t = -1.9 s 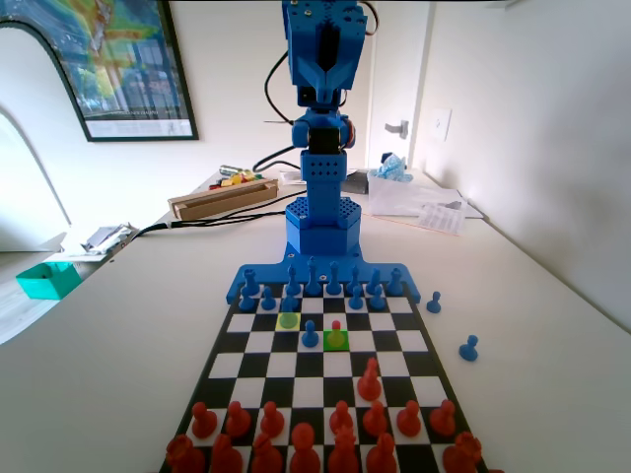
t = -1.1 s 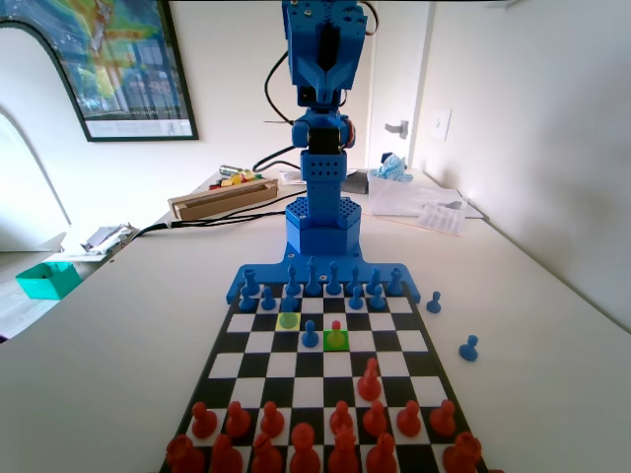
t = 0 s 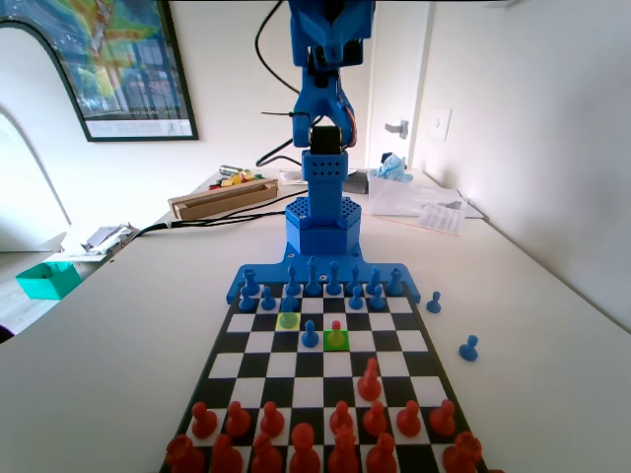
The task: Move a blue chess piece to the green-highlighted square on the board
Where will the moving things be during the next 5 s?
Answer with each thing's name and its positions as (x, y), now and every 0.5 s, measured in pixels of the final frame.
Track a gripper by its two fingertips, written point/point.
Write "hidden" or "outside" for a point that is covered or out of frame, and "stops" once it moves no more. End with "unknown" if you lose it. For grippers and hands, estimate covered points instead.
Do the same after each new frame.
gripper: (325, 91)/(325, 91) (319, 188)/(319, 188) (328, 303)/(328, 303) (328, 343)/(337, 348) (332, 339)/(341, 346) (330, 341)/(339, 348) (326, 342)/(335, 349) (329, 351)/(337, 358) (332, 353)/(341, 360) (330, 349)/(338, 356) (332, 347)/(333, 348)

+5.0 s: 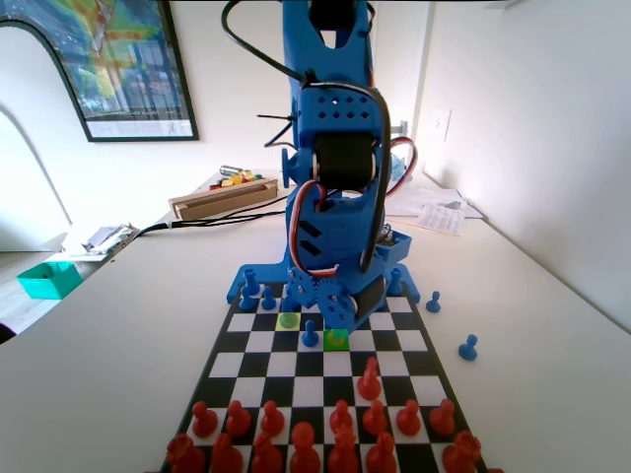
red chess pawn: (337, 333) (269, 303) (200, 272) (183, 308) (169, 337) stops
gripper: (332, 347)/(333, 348) (327, 337)/(329, 338) (205, 290)/(205, 292) (166, 317)/(165, 318) (170, 349)/(170, 351) (173, 353)/(172, 366) (172, 334)/(173, 353) (181, 289)/(192, 303) (271, 314)/(291, 322) (278, 318)/(301, 326) (276, 314)/(289, 319)

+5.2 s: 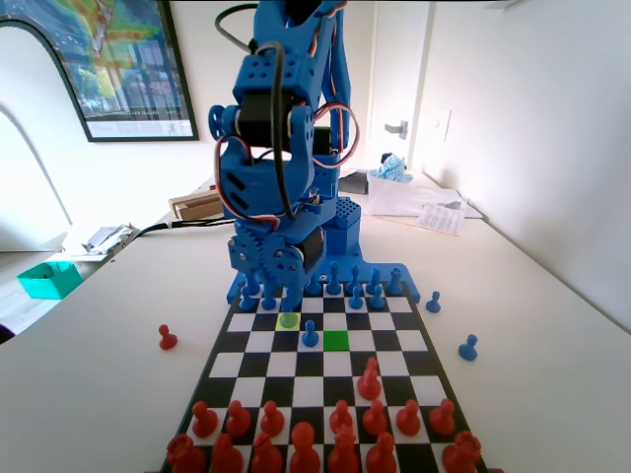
blue chess knight: (288, 314) (288, 314) (288, 314) (288, 314) (288, 314) (288, 311) (303, 305) (317, 308) (327, 319) (336, 330) (338, 330)
gripper: (278, 316)/(291, 321) (281, 325)/(294, 329) (284, 327)/(296, 331) (283, 327)/(291, 330) (283, 327)/(284, 328) (283, 324)/(285, 325) (295, 316)/(296, 316) (319, 319)/(320, 319) (329, 339)/(330, 340) stops

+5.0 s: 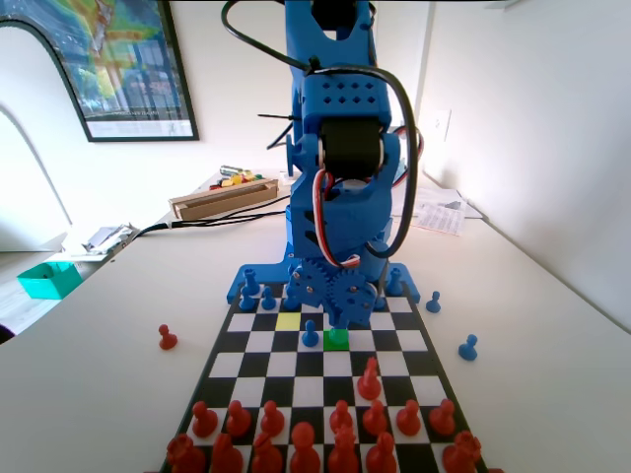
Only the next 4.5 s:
gripper: (333, 340)/(335, 341) (331, 342)/(347, 348) (328, 337)/(349, 345) (311, 296)/(311, 296) (303, 207)/(303, 207) (310, 139)/(310, 139) (315, 140)/(315, 140) (319, 119)/(319, 119) (319, 123)/(319, 123) (319, 122)/(326, 122)

